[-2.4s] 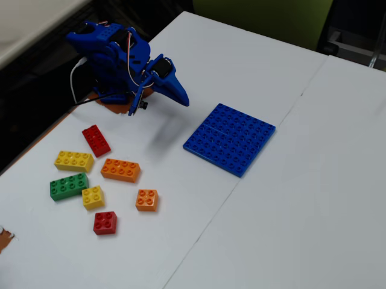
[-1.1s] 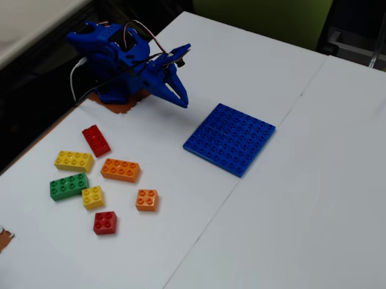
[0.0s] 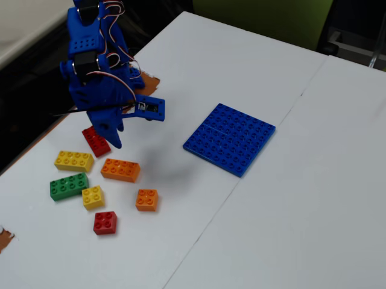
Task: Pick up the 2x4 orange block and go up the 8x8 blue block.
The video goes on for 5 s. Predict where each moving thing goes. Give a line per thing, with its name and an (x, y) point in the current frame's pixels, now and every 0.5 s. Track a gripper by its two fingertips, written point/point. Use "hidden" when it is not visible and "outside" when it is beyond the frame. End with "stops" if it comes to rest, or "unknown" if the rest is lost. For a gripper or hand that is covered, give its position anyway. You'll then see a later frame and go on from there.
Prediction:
orange 2x4 block: (120, 170) (120, 170) (120, 170) (120, 170) (121, 169) (136, 138) (177, 85) (249, 85) (237, 122) (232, 114) (228, 106)
gripper: (120, 148)/(123, 133) (109, 166)/(120, 144) (111, 180)/(125, 158) (117, 182)/(127, 162) (119, 183)/(125, 171) (129, 149)/(138, 138) (171, 95)/(182, 87) (245, 97)/(256, 86) (236, 132)/(245, 122) (221, 130)/(231, 121) (221, 114)/(231, 105)

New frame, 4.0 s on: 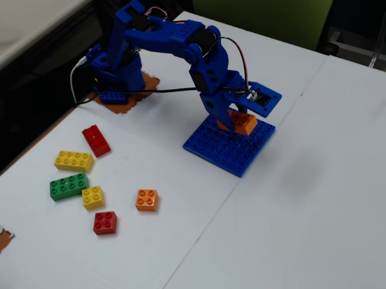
orange 2x4 block: (237, 122) (232, 114) (228, 106) (224, 103) (222, 108) (222, 111) (224, 112) (224, 113) (223, 112) (224, 110) (225, 108)
gripper: (236, 132)/(245, 122) (221, 130)/(231, 121) (221, 114)/(231, 105) (222, 112)/(233, 102) (218, 114)/(229, 105) (219, 120)/(230, 111) (222, 123)/(233, 114) (222, 123)/(232, 113) (217, 121)/(228, 112) (218, 121)/(228, 112) (222, 118)/(232, 109)

